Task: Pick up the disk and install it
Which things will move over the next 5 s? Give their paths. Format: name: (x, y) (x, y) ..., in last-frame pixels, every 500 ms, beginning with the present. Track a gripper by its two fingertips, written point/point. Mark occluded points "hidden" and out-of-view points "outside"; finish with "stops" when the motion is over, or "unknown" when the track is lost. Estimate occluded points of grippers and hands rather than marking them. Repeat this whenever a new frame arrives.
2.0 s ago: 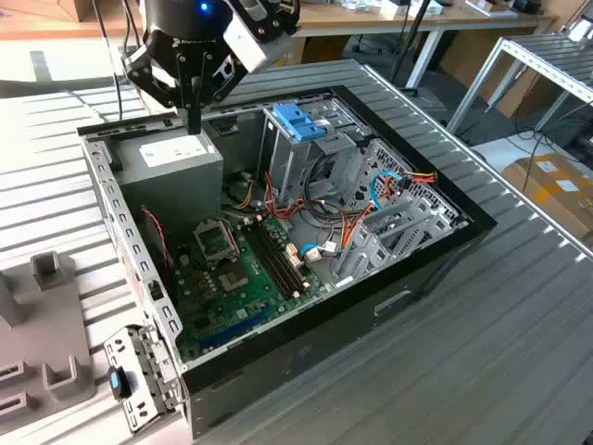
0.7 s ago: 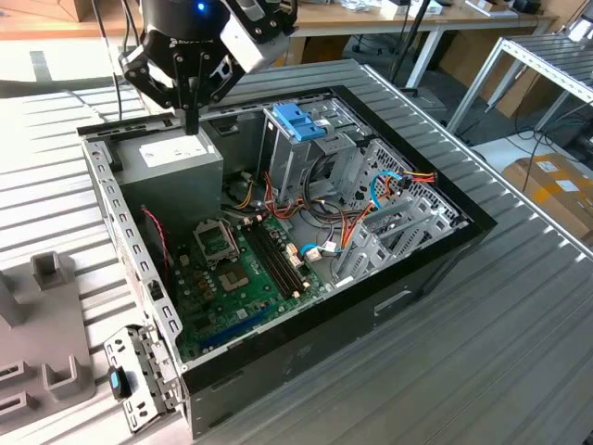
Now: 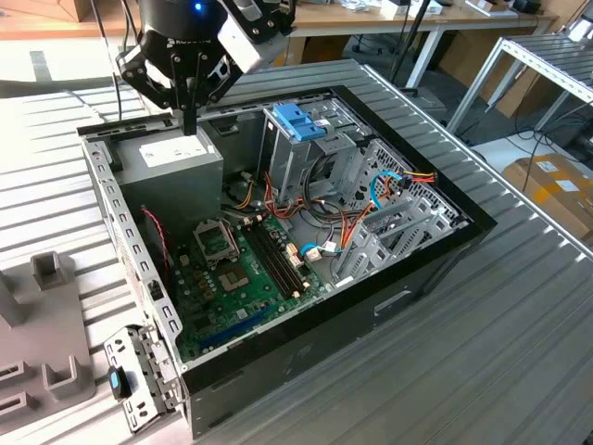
gripper: (191, 134)/(190, 134) (189, 135)/(188, 135) (187, 135)/(187, 135) (186, 135)/(185, 136) (183, 136)/(183, 136) (181, 136)/(180, 136) (179, 137)/(178, 137) (176, 137)/(176, 137) (174, 138)/(174, 138) (171, 138)/(171, 139) (168, 139)/(168, 139)

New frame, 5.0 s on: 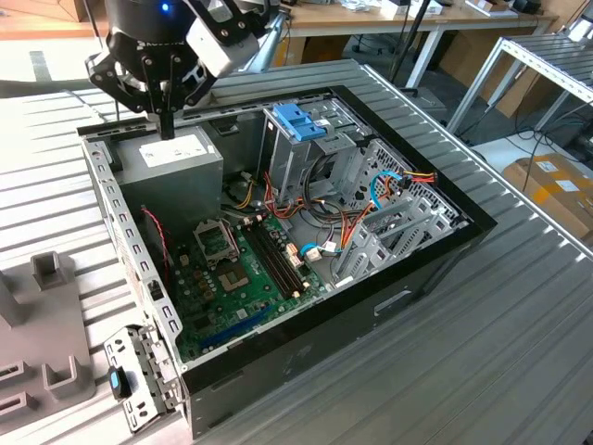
gripper: (168, 139)/(168, 139) (166, 140)/(166, 140) (163, 140)/(163, 140) (160, 141)/(160, 141) (158, 141)/(157, 141) (155, 142)/(155, 142) (153, 142)/(152, 142) (150, 143)/(149, 143) (147, 144)/(146, 144) (144, 144)/(143, 144) (141, 145)/(140, 145)

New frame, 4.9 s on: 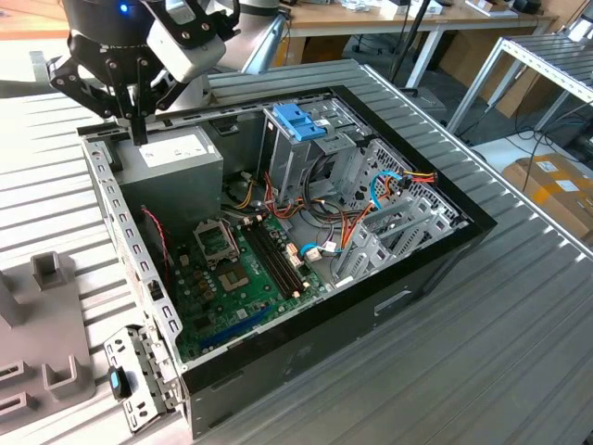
gripper: (141, 145)/(141, 145) (138, 145)/(138, 145) (135, 146)/(135, 146) (132, 147)/(131, 147) (127, 148)/(127, 148) (125, 148)/(124, 148) (121, 149)/(120, 149) (117, 150)/(117, 150) (114, 150)/(113, 150) (110, 151)/(110, 151) (107, 152)/(107, 152)

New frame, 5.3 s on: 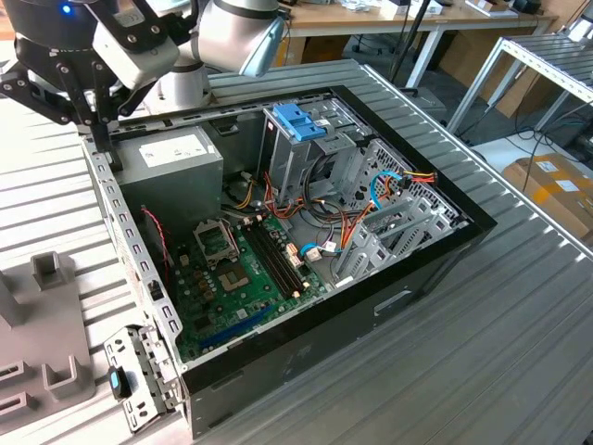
gripper: (106, 152)/(105, 152) (103, 153)/(103, 153) (100, 153)/(99, 153) (97, 154)/(96, 154) (94, 154)/(94, 155) (92, 155)/(91, 155) (89, 156)/(89, 156) (86, 156)/(85, 156) (83, 157)/(82, 157) (80, 158)/(79, 158) (74, 159)/(74, 159)

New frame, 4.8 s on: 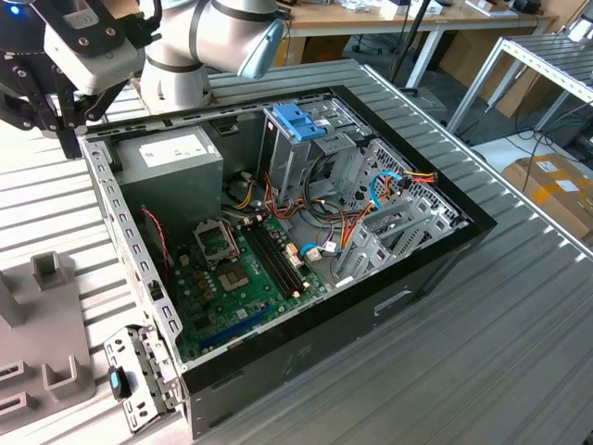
gripper: (76, 158)/(76, 158) (73, 159)/(72, 159) (70, 160)/(69, 160) (67, 160)/(66, 160) (63, 161)/(62, 161) (59, 162)/(59, 162) (55, 163)/(54, 163) (50, 164)/(50, 164) (45, 165)/(44, 165) (41, 166)/(41, 166) (36, 167)/(35, 167)

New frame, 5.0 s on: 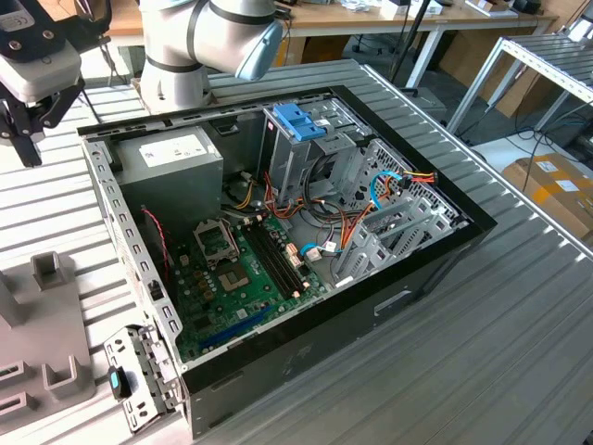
gripper: (36, 167)/(35, 167) (31, 168)/(30, 168) (27, 169)/(26, 169) (24, 169)/(23, 169) (21, 170)/(20, 170) (18, 171)/(17, 171) (15, 171)/(15, 171) (13, 172)/(12, 172) (10, 172)/(9, 172) (7, 173)/(6, 173) (5, 173)/(4, 173)

